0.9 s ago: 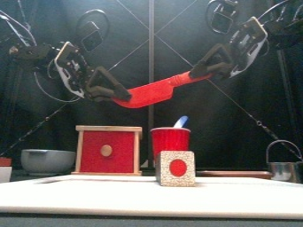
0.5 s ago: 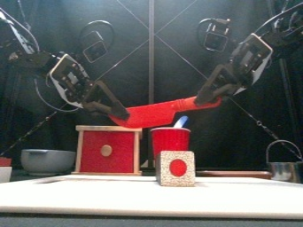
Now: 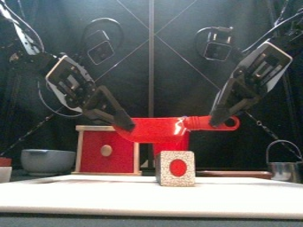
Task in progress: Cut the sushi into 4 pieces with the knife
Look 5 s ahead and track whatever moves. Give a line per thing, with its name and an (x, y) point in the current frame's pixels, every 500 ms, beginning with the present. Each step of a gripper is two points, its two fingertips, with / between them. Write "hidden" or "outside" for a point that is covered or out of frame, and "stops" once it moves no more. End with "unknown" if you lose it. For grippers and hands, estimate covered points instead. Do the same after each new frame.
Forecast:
red plastic knife: (169, 128) (173, 137) (176, 138) (178, 148) (180, 162) (178, 165) (174, 152) (171, 140) (173, 139) (175, 138) (177, 147)
robot's left gripper: (120, 123)/(119, 123) (122, 131)/(121, 131) (124, 138)/(123, 138) (123, 143)/(122, 143) (120, 168)/(119, 168) (121, 173)/(120, 173) (125, 167)/(124, 167) (124, 132)/(124, 131) (119, 128)/(118, 127) (118, 137)/(116, 137) (115, 148)/(113, 147)
robot's right gripper: (206, 119)/(205, 120) (208, 128)/(207, 129) (209, 133)/(208, 134) (211, 144)/(210, 145) (211, 153)/(210, 153) (205, 156)/(204, 156) (200, 155)/(199, 155) (197, 123)/(196, 124) (203, 116)/(202, 117) (206, 128)/(205, 129) (207, 138)/(206, 139)

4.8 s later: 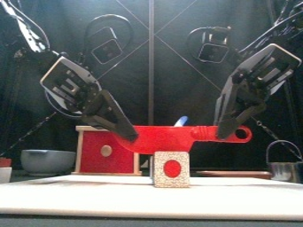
red plastic knife: (177, 138) (177, 157) (178, 166) (179, 166) (179, 165) (177, 160) (173, 131) (176, 131) (180, 132) (183, 133) (184, 142)
toy sushi roll: (171, 169) (172, 170) (173, 170) (174, 170) (174, 169) (174, 169) (174, 169) (177, 169) (180, 169) (182, 170) (184, 170)
robot's left gripper: (117, 144)/(115, 143) (111, 161)/(109, 162) (111, 179)/(109, 179) (115, 179)/(113, 179) (119, 178)/(118, 179) (123, 163)/(122, 164) (116, 130)/(114, 130) (118, 145)/(116, 145) (119, 140)/(117, 140) (120, 132)/(117, 131) (117, 145)/(114, 145)
robot's right gripper: (207, 130)/(206, 131) (207, 149)/(205, 150) (210, 158)/(209, 159) (209, 160)/(208, 160) (206, 160)/(205, 160) (204, 154)/(203, 154) (206, 122)/(205, 123) (212, 119)/(210, 120) (214, 132)/(213, 132) (215, 132)/(214, 133) (218, 133)/(217, 133)

